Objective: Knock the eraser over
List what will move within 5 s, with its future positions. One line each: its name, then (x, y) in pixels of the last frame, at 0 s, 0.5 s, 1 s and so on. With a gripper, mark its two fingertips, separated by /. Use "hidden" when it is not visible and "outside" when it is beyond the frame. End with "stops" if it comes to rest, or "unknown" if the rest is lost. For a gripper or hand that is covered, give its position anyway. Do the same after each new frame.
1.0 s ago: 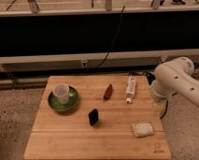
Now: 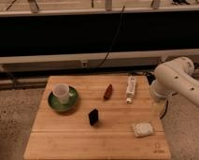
black eraser: (94, 117) (94, 117) (94, 117) (94, 117) (94, 117) (94, 117) (94, 117) (94, 117) (94, 117) (93, 117) (90, 115)
robot's right gripper: (154, 115)/(148, 92) (154, 115)/(148, 92) (145, 119)/(139, 97) (141, 123)/(133, 101) (135, 124)/(127, 102) (129, 122)/(122, 105) (121, 115)/(119, 110) (112, 113)/(112, 112) (104, 114)/(103, 112) (100, 114)/(100, 112) (98, 114)/(97, 112)

